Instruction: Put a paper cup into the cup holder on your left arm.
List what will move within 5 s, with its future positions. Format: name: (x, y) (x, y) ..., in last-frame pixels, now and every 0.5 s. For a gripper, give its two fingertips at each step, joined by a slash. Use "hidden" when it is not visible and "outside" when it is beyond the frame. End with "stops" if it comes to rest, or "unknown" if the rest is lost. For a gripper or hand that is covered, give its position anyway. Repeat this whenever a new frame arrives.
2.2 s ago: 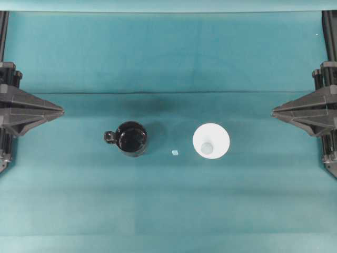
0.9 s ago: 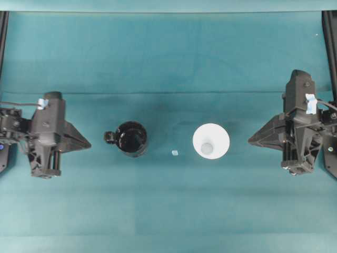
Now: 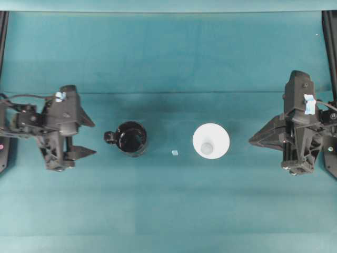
black cup holder with handle: (130, 139) (130, 139) (130, 139) (130, 139) (130, 138) (139, 135) (157, 132) (167, 134) (168, 137) (168, 139) (169, 140)
robot's left gripper: (94, 122)/(95, 155) (111, 125)/(113, 156) (113, 124)/(114, 155) (115, 122)/(115, 153) (116, 131)/(115, 142) (119, 131)/(119, 141) (145, 124)/(145, 134) (153, 129)/(153, 139) (154, 131)/(154, 141) (158, 132)/(158, 142) (158, 134)/(158, 144)

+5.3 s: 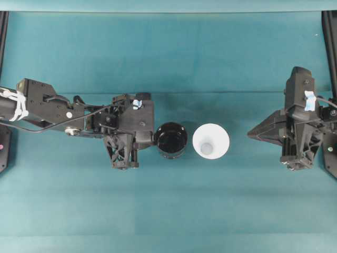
white paper cup: (211, 141) (211, 141) (211, 141) (211, 141) (211, 141) (211, 141) (211, 141) (211, 141) (216, 136) (186, 129) (173, 132)
robot's left gripper: (156, 134)/(156, 144) (155, 134)/(155, 144) (155, 122)/(156, 153) (153, 120)/(153, 152) (139, 122)/(139, 154) (132, 126)/(132, 158) (131, 126)/(131, 158) (130, 126)/(130, 158) (130, 126)/(129, 158) (130, 126)/(130, 158) (128, 127)/(127, 158)
robot's right gripper: (255, 136)/(255, 135) (255, 135)/(255, 134) (255, 135)/(255, 134) (246, 128)/(249, 118) (220, 137)/(231, 106) (211, 140)/(222, 110) (213, 141)/(223, 112) (215, 126)/(215, 126) (223, 124)/(223, 123) (197, 110)/(197, 110) (181, 117)/(181, 117)

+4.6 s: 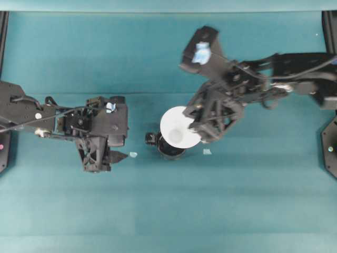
white paper cup: (181, 128) (172, 133) (173, 136) (173, 137) (172, 138) (172, 139) (172, 140) (173, 140) (175, 138) stops
robot's right gripper: (191, 112)/(191, 112) (180, 119)/(180, 119) (181, 122)/(181, 122) (182, 123)/(182, 123) (182, 123)/(182, 123) (179, 129)/(185, 117) (176, 138)/(191, 110) (182, 136)/(197, 109) (185, 126)/(202, 100) (191, 125)/(207, 98) (196, 128)/(211, 99)

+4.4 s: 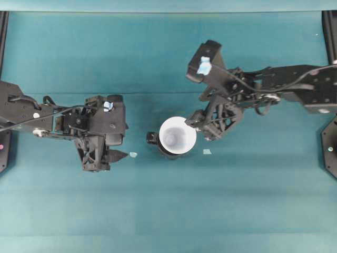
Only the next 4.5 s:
robot's right gripper: (190, 125)/(206, 99) (196, 128)/(211, 100) (200, 127)/(215, 99) (199, 128)/(213, 99) (199, 128)/(214, 100) (201, 130)/(216, 101) (210, 133)/(224, 105) (207, 134)/(220, 106) (208, 140)/(217, 107) (209, 140)/(217, 108)

